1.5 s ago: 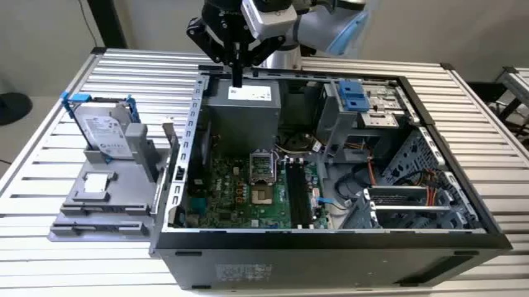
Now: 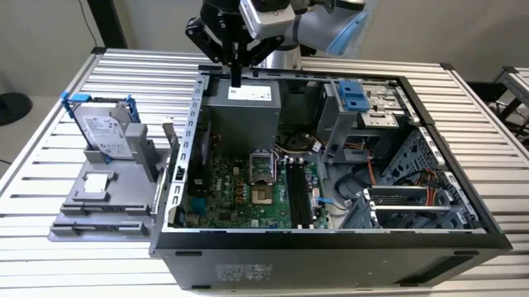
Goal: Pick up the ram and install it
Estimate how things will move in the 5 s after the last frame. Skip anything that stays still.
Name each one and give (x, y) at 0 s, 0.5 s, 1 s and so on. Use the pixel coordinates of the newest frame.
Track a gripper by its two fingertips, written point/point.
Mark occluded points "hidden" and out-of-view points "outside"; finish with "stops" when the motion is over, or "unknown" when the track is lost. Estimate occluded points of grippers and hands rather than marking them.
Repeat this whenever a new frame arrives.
gripper: (238, 83)/(238, 83) (232, 83)/(232, 83) (224, 83)/(224, 83) (214, 83)/(214, 83) (203, 82)/(203, 82) (191, 82)/(191, 82) (179, 82)/(179, 82) (165, 81)/(165, 81) (151, 81)/(151, 81) (137, 80)/(137, 80) (122, 80)/(122, 80)

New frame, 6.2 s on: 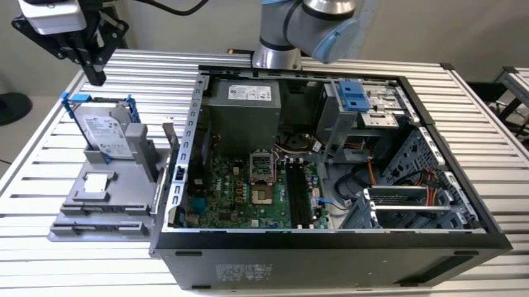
gripper: (100, 80)/(100, 80) (95, 88)/(95, 88) (89, 96)/(89, 96) (83, 105)/(83, 105) (73, 115)/(73, 115) (67, 126)/(67, 126) (60, 136)/(60, 136) stops

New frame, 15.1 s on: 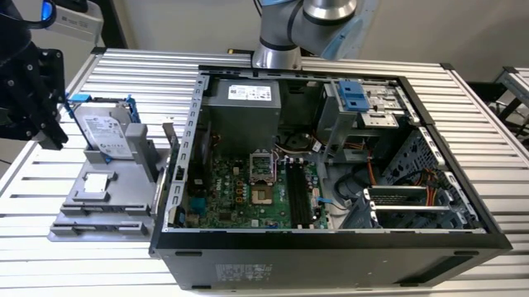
gripper: (71, 111)/(28, 165) (70, 111)/(28, 165) (69, 111)/(29, 165) (66, 112)/(33, 166) (64, 113)/(33, 167) (64, 113)/(33, 167) (65, 114)/(34, 168) (66, 116)/(36, 170) (67, 118)/(37, 172) (68, 120)/(39, 174) (69, 122)/(41, 176)

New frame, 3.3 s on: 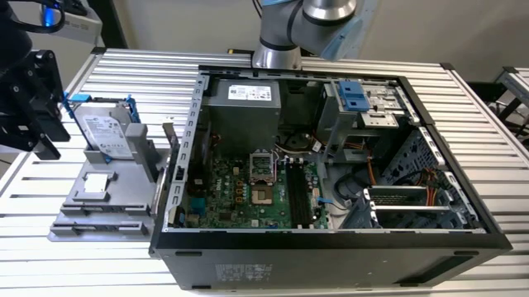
gripper: (65, 116)/(35, 169) (67, 118)/(37, 171) (68, 120)/(38, 173) (69, 121)/(40, 175) (70, 123)/(42, 177) (71, 125)/(43, 178) (71, 126)/(44, 180) (72, 127)/(45, 180) (73, 129)/(47, 182) (75, 133)/(48, 186) (77, 137)/(49, 189)

